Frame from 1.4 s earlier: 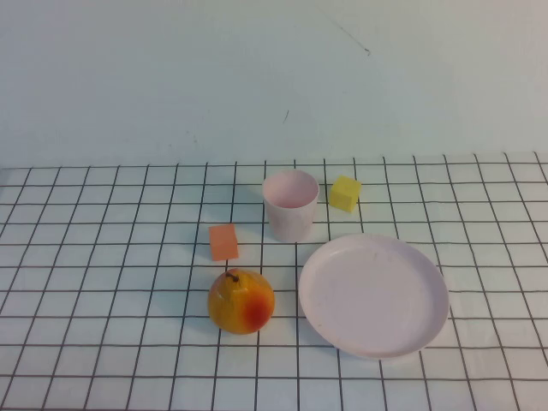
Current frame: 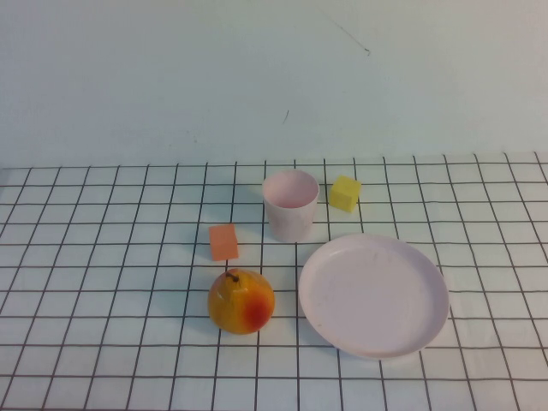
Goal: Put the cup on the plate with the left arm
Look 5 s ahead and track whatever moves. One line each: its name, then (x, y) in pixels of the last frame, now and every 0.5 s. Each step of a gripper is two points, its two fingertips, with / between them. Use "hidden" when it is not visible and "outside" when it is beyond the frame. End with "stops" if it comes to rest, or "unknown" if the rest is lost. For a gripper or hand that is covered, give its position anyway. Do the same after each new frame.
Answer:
robot's left gripper: outside outside outside outside outside outside outside (110, 217)/(155, 206) (245, 167)/(276, 168) (264, 127)/(282, 131) (235, 170)/(271, 184)

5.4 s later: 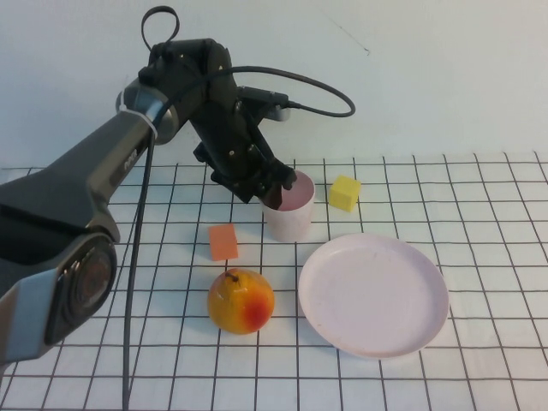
pink cup: (288, 205) (301, 204) (353, 239) (382, 266) (378, 276) stops
robot's left gripper: (251, 196)/(274, 204) (282, 195)/(283, 195) (371, 226)/(371, 227) (359, 245)/(360, 246) (349, 245)/(371, 264) (316, 83)/(321, 87) outside outside (13, 196)/(13, 196) outside outside

